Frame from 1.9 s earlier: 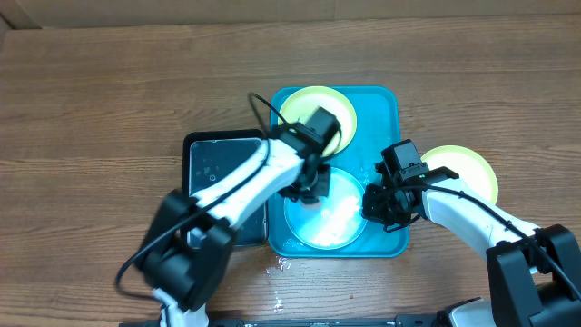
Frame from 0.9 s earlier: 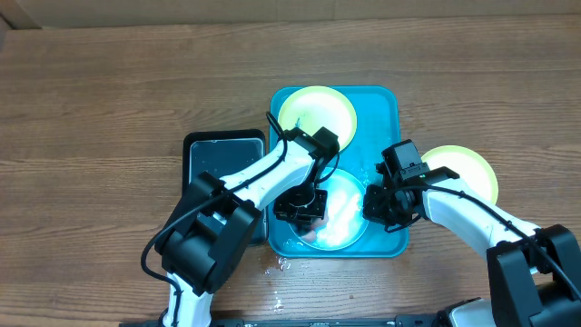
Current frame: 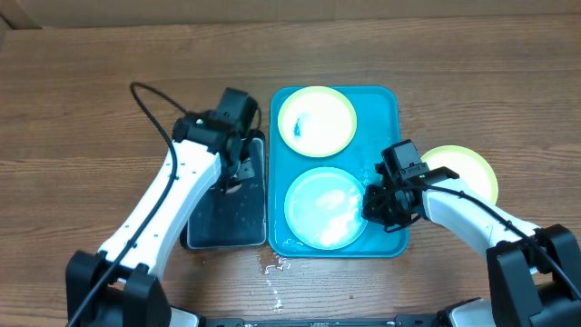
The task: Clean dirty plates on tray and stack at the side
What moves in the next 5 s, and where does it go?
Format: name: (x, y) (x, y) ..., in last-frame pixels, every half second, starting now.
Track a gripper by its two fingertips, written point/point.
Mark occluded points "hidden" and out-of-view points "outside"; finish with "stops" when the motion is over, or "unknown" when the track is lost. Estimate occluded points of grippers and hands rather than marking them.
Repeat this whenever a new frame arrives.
light blue plate: (325, 208) (334, 209) (299, 192) (234, 163) (230, 165) (227, 167) (229, 169) (231, 170) (231, 170) (231, 167) (226, 165)
green and pink sponge: (234, 183) (230, 199) (229, 207) (229, 211) (229, 210) stops
robot's left gripper: (225, 179)/(225, 179) (207, 207)/(237, 200) (159, 172)/(207, 151) (150, 183)/(201, 166) stops
robot's right gripper: (366, 215)/(367, 215) (370, 220)/(370, 220) (354, 161)/(355, 161) (287, 155)/(287, 155) (288, 152)/(289, 152) (281, 167)/(281, 167) (284, 166)/(284, 166) (282, 169)/(282, 169) (282, 169)/(282, 169) (283, 168)/(283, 168) (280, 163)/(280, 163)

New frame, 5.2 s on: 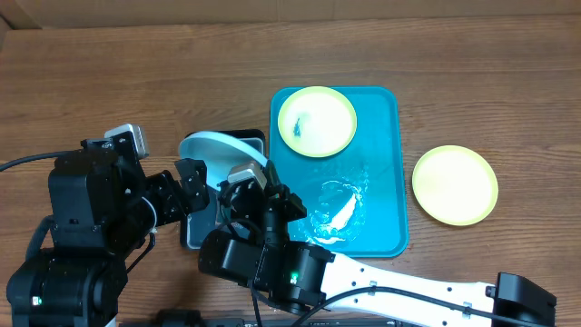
light blue plate: (223, 165) (219, 169) (218, 168) (217, 166) (228, 163) (300, 133) (406, 148) (451, 178) (455, 183) stops
yellow-green plate: (317, 121) (317, 121) (317, 121) (317, 121) (317, 121) (317, 121) (317, 121) (317, 121) (317, 121) (317, 121) (324, 134)
robot's right gripper: (274, 166)/(274, 166) (271, 168)/(271, 167) (271, 167)/(271, 167) (270, 164)/(270, 164) (273, 160)/(274, 160) (334, 133)/(334, 133) (465, 182)/(465, 182) (478, 214)/(487, 226) (406, 135)/(432, 144) (343, 119)/(366, 119) (358, 140)/(359, 140)

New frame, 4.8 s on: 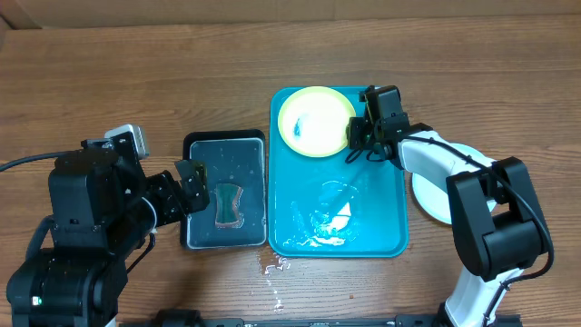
yellow-green plate: (317, 121) (335, 153) (336, 168) (333, 178) (330, 186) stops
green and pink sponge: (229, 205) (229, 205) (229, 205) (229, 205) (229, 205) (229, 206) (231, 208) (229, 215) (227, 222) (231, 213) (238, 200)
robot's left gripper: (150, 184)/(202, 167) (150, 184)/(202, 167) (150, 184)/(202, 167) (155, 192)/(206, 174) (188, 204)/(221, 195) (224, 203)/(242, 200) (228, 203)/(234, 202) (225, 209)/(240, 206) (227, 217)/(228, 217) (224, 198)/(234, 197) (234, 207)/(235, 207)
robot's right gripper: (350, 130)/(363, 130) (375, 161)/(375, 161) (383, 193)/(383, 193) (363, 200)/(373, 206) (377, 187)/(395, 193) (379, 192)/(398, 198) (380, 194)/(399, 200) (382, 195)/(401, 201) (407, 192)/(429, 201) (402, 193)/(424, 202) (398, 195)/(419, 203)

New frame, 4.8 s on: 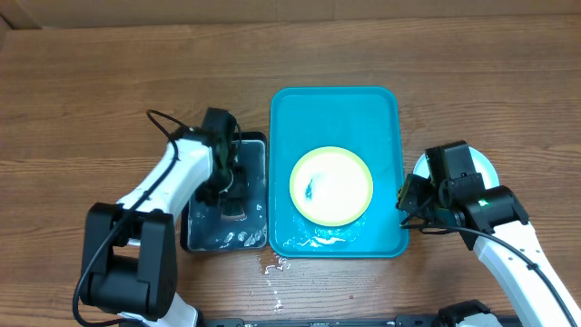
green and pink sponge: (233, 207) (245, 190) (258, 173) (297, 177) (322, 188) (302, 187) (315, 199) (320, 205) (305, 191) (344, 188) (323, 198)
robot's left gripper: (226, 202)/(239, 201) (232, 213)/(232, 213) (239, 161)/(239, 161) (299, 156)/(299, 156) (326, 184)/(326, 184) (297, 178)/(297, 178) (348, 189)/(348, 189) (313, 206)/(313, 206) (291, 186)/(291, 186) (352, 181)/(352, 181) (323, 208)/(324, 208)
robot's right gripper: (400, 194)/(422, 202) (382, 197)/(402, 201) (367, 186)/(379, 188) (369, 191)/(369, 191) stops

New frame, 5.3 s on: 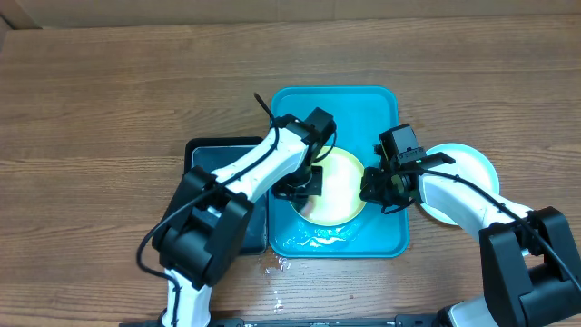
yellow-green plate: (327, 186) (327, 186) (329, 189) (324, 193) (257, 175) (232, 172) (228, 179) stops
green and pink sponge: (300, 203) (272, 185) (231, 194) (227, 219) (225, 214) stops
robot's left gripper: (295, 199)/(296, 199) (268, 174)/(269, 174) (221, 194)/(223, 194) (183, 206)/(229, 192) (144, 174)/(198, 150) (133, 197)/(189, 173) stops
robot's right gripper: (367, 194)/(367, 194) (367, 195)/(367, 195) (368, 197)/(368, 197) (378, 200)/(378, 200) (302, 159)/(302, 158) (285, 167)/(285, 167) (286, 170)/(287, 170) (281, 179)/(281, 179) stops

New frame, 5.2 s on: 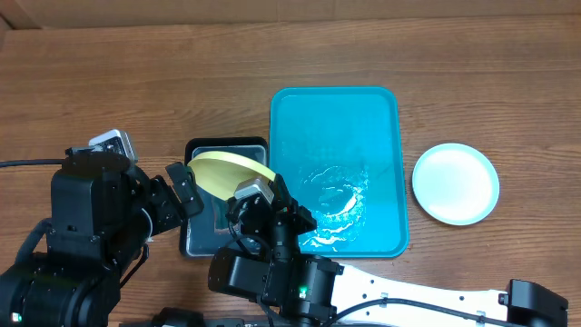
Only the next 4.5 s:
yellow-green plate: (231, 179) (318, 139) (412, 120) (457, 169) (456, 183) stops
robot's right gripper: (283, 178)/(283, 178) (312, 152)/(312, 152) (460, 155)/(460, 155) (478, 211)/(485, 222) (436, 168)/(470, 185) (429, 194)/(469, 201) (445, 196)/(491, 201) (437, 188)/(480, 194) (436, 180)/(478, 184) (436, 180)/(478, 184)

